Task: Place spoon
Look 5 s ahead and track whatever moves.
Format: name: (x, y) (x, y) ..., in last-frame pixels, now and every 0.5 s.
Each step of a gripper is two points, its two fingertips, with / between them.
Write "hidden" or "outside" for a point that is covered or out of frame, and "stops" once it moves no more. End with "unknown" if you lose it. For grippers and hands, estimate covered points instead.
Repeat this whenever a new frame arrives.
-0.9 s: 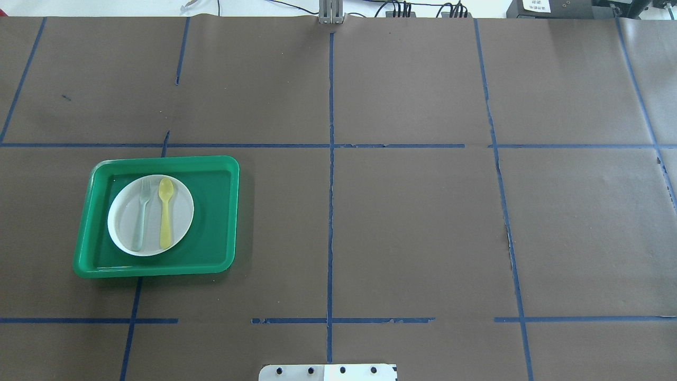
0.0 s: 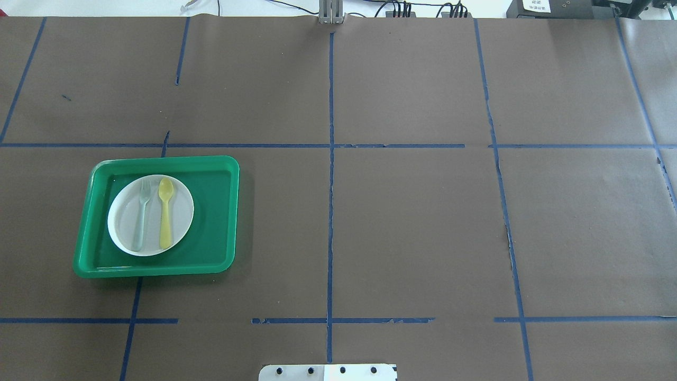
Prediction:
yellow plastic spoon: (166, 211) (166, 211) (166, 211) (166, 211) (166, 211) (166, 211) (168, 211) (167, 211) (181, 198) (198, 196) (209, 200)
robot's left gripper: outside outside (65, 170)/(104, 174) (132, 194)/(169, 193) (152, 203)/(176, 202) (160, 211)/(181, 209) (163, 212)/(176, 211) (164, 209)/(171, 209) (175, 198)/(182, 197) (198, 197)/(205, 196) (203, 200)/(213, 199)

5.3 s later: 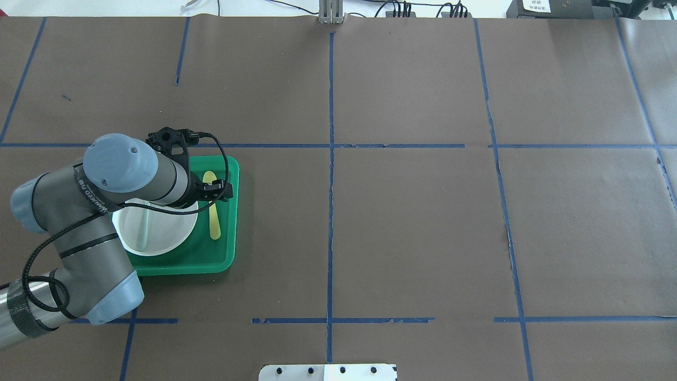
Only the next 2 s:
robot's left gripper: (190, 201)/(223, 197) (120, 167)/(161, 169) outside outside outside

